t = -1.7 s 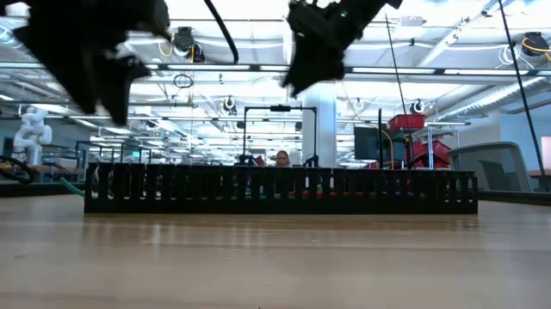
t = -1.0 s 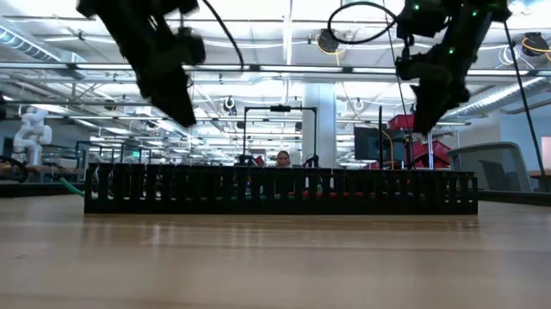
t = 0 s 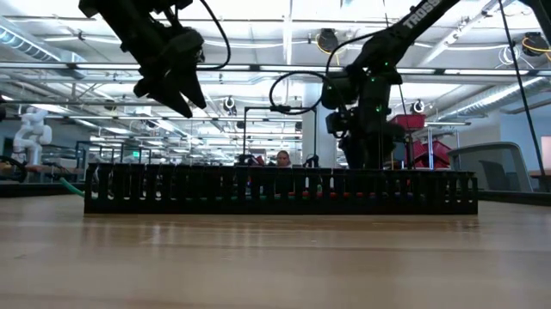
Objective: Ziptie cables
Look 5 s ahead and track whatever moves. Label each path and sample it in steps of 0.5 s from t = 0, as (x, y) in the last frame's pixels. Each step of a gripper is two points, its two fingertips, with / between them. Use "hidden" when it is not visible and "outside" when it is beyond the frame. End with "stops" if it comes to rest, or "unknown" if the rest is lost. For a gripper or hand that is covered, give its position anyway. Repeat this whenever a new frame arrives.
robot's left gripper: (190, 115)/(203, 107) (189, 114)/(204, 107) (189, 114)/(204, 107) (190, 114)/(204, 106) (190, 114)/(204, 106) (189, 114)/(204, 107) (186, 119)/(200, 113) (183, 121)/(198, 115) stops
robot's right gripper: (367, 181)/(357, 182) (380, 191)/(367, 191) (374, 202)/(360, 199) (362, 185)/(352, 182) (364, 193)/(354, 192) (364, 203)/(353, 201) (355, 207)/(348, 205) (316, 200)/(318, 201) (313, 179)/(315, 182) (310, 182)/(307, 182) (328, 200)/(323, 200)

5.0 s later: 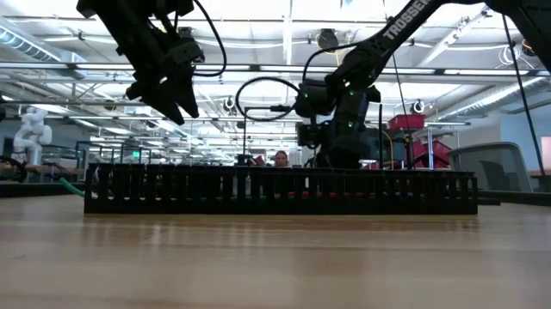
long black duct cover: (393, 199) (391, 199) (389, 198) (389, 198) (389, 198) (389, 198) (389, 198) (390, 198) (375, 177) (350, 143) (324, 108)
robot's right gripper: (328, 200)/(323, 200) (329, 204)/(325, 203) (329, 204)/(325, 203) (330, 205)/(326, 204) (329, 205)/(326, 204) (329, 205)/(326, 204) (330, 205)/(326, 204) (329, 202)/(326, 201) (328, 194)/(324, 193) (290, 140)/(288, 142) (288, 97)/(287, 99)

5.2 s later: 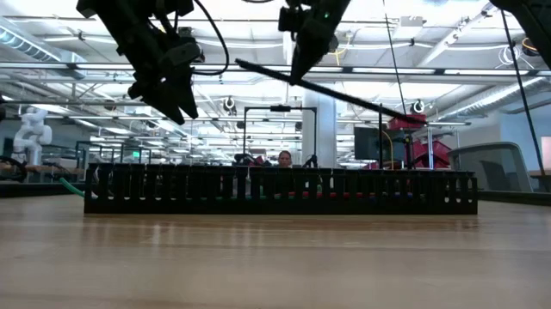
long black duct cover: (331, 93) (355, 71) (377, 62) (396, 84) (402, 141) (403, 154) (398, 161) (404, 167) (415, 151) (424, 154) (432, 157)
robot's left gripper: (182, 122)/(195, 117) (182, 122)/(195, 117) (183, 127)/(195, 121) (176, 145)/(181, 138) (134, 136)/(135, 127) (160, 119)/(169, 102) (206, 119)/(217, 104) (229, 122)/(240, 113) stops
robot's right gripper: (293, 82)/(293, 85) (323, 63)/(318, 71) (326, 40)/(317, 55) (374, 79)/(353, 94) (359, 143)/(348, 152) (353, 148)/(336, 156) (356, 162)/(340, 168) (360, 168)/(346, 174) (365, 140)/(352, 151) (356, 155)/(342, 163) (381, 153)/(362, 160)

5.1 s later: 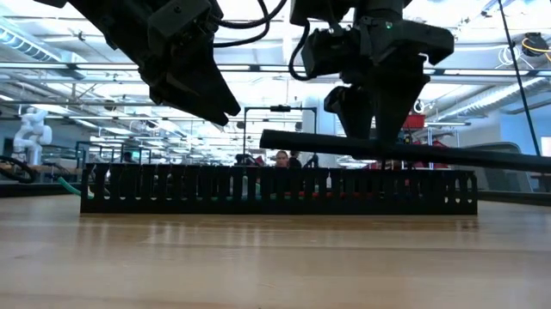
black slotted cable duct: (279, 190) (279, 190) (281, 190) (286, 191) (288, 191) (286, 191) (285, 191) (284, 191) (283, 191) (286, 191) (290, 191)
long black duct cover: (430, 154) (408, 159) (413, 171) (421, 167) (425, 161) (414, 159) (410, 162) (408, 165) (407, 168) (415, 168) (425, 167)
robot's left gripper: (229, 122)/(240, 114) (229, 122)/(240, 114) (228, 123)/(240, 114) (229, 124)/(240, 116) (230, 125)/(242, 117) (230, 125)/(242, 117) (230, 125)/(242, 117) (230, 125)/(242, 117) (242, 115)/(255, 101) (238, 119)/(250, 107) (237, 120)/(249, 108)
robot's right gripper: (380, 149)/(361, 156) (357, 152)/(343, 156) (362, 171)/(346, 175) (367, 166)/(352, 173) (371, 155)/(359, 167) (360, 158)/(349, 167) (353, 161)/(343, 167) (355, 168)/(342, 173) (351, 167)/(339, 173) (362, 150)/(351, 160) (389, 146)/(374, 158)

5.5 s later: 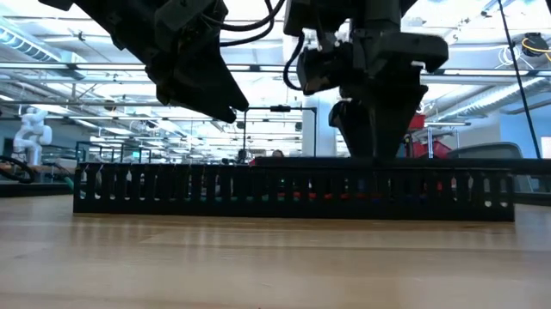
long black duct cover: (436, 166) (433, 151) (431, 136) (455, 125) (446, 145) (437, 178) stops
robot's left gripper: (237, 120)/(249, 109) (237, 119)/(249, 109) (229, 125)/(240, 119) (226, 128)/(237, 123) (211, 136)/(218, 135) (209, 139)/(216, 137) (179, 158)/(181, 160) (178, 158)/(179, 161) (171, 164)/(174, 162) stops
robot's right gripper: (380, 164)/(365, 171) (382, 167)/(369, 176) (368, 140)/(361, 150) (436, 108)/(418, 124) (380, 122)/(372, 129) (364, 128)/(357, 131) (351, 176)/(359, 177) (338, 175)/(354, 174) (362, 199)/(380, 195) (365, 203)/(381, 199) (365, 202)/(378, 199)

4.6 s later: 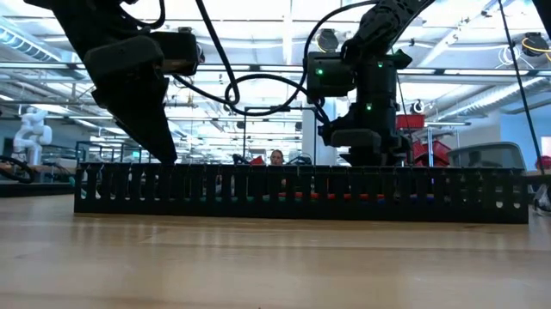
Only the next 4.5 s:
long black duct cover: (437, 178) (437, 178) (437, 178) (406, 152) (375, 126) (368, 109) (377, 106) (380, 107) stops
robot's left gripper: (171, 164)/(174, 162) (172, 163)/(176, 161) (174, 162)/(177, 161) (177, 160)/(181, 159) (191, 154)/(198, 151) (241, 132)/(231, 128) (266, 107)/(246, 107) (258, 163)/(256, 164) (276, 153)/(265, 149) (267, 207)/(259, 212)
robot's right gripper: (366, 203)/(380, 199) (366, 202)/(378, 199) (367, 202)/(379, 199) (350, 183)/(363, 182) (320, 137)/(331, 137) (317, 110)/(328, 110) (333, 115)/(342, 112) (336, 116)/(345, 113) stops

